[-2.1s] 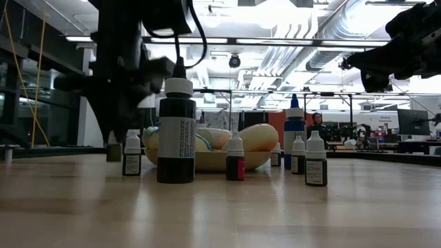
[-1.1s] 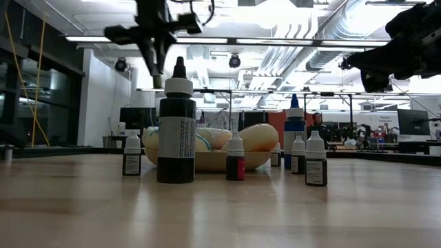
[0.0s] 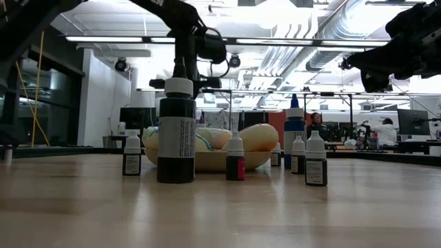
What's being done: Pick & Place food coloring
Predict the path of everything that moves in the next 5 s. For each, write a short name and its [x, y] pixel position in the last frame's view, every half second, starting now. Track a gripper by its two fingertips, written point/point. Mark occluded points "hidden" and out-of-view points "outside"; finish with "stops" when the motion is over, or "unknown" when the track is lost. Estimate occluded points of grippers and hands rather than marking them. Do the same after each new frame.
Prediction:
robot's left gripper: [184, 117]/[186, 117] [182, 131]/[184, 131] [185, 139]/[188, 139] [186, 139]/[188, 139] [186, 148]/[188, 148] [181, 148]/[190, 149] [180, 141]/[189, 142] [181, 124]/[191, 124] [174, 91]/[184, 89] [164, 65]/[175, 63] [135, 34]/[146, 30]

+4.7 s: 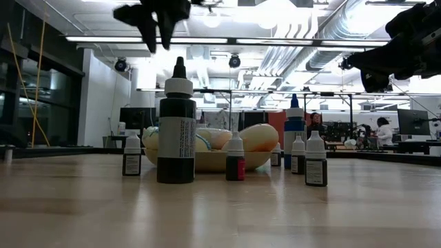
small dark food coloring bottle: [132, 154] [132, 154] [132, 154] [132, 154] [132, 154] [132, 154] [132, 154] [132, 154] [131, 154] [129, 145] [122, 130]
robot's left gripper: [155, 54]/[166, 51] [127, 24]/[137, 18] [121, 16]/[125, 8] [124, 88]/[113, 85] [141, 123]/[125, 123] [142, 137]/[123, 138] [147, 145]/[127, 147] [148, 148]/[128, 150] [140, 149]/[130, 149] [135, 146]/[129, 146] [119, 128]/[119, 126]

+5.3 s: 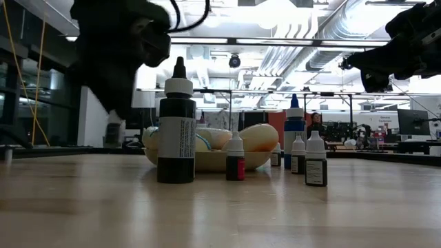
small dark food coloring bottle: [114, 128] hidden hidden hidden [206, 118] [202, 123] hidden hidden hidden hidden hidden
robot's left gripper: [120, 123]/[123, 121] [155, 83]/[158, 82] [179, 75]/[182, 74] [200, 97]/[203, 96] [205, 114]/[208, 114] [201, 123]/[204, 124] [197, 130]/[200, 130] [200, 140]/[203, 140] [199, 142]/[202, 142] [198, 146]/[201, 146] [191, 147]/[199, 148]

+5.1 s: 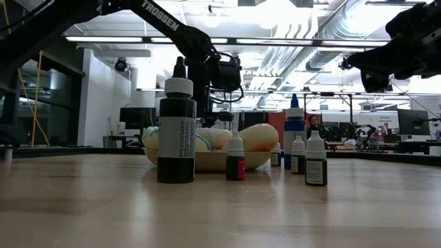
robot's left gripper: [191, 146]/[200, 148] [197, 137]/[210, 138] [215, 109]/[226, 109] [215, 77]/[224, 76] [197, 41]/[202, 34] [159, 42]/[152, 31] [161, 54]/[147, 40] [187, 55]/[172, 42] [198, 68]/[165, 51] [199, 95]/[167, 86] [200, 103]/[170, 96]

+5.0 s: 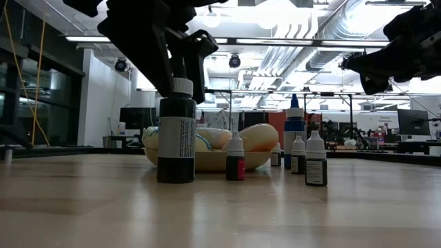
large black food coloring bottle: [177, 124] [180, 124] [183, 124] [193, 90] [194, 37] [215, 53] [219, 75] [223, 96] [223, 112] [217, 119] [218, 127]
robot's left gripper: [200, 103]/[170, 96] [193, 107]/[173, 103] [191, 104]/[179, 100] [201, 75]/[193, 68] [195, 28]/[201, 19] [211, 46]/[219, 42] [212, 66]/[220, 63] [223, 87]/[230, 86] [219, 109]/[226, 109] [215, 116]/[222, 117] [215, 123]/[222, 124]

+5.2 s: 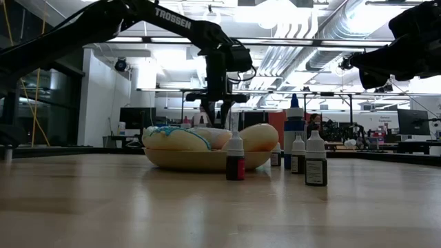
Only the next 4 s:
robot's left gripper: [215, 125]/[222, 125] [216, 129]/[222, 130] [216, 131]/[224, 132] [215, 131]/[226, 131] [218, 116]/[227, 117] [221, 83]/[237, 83] [212, 37]/[226, 29] [194, 2]/outside outside

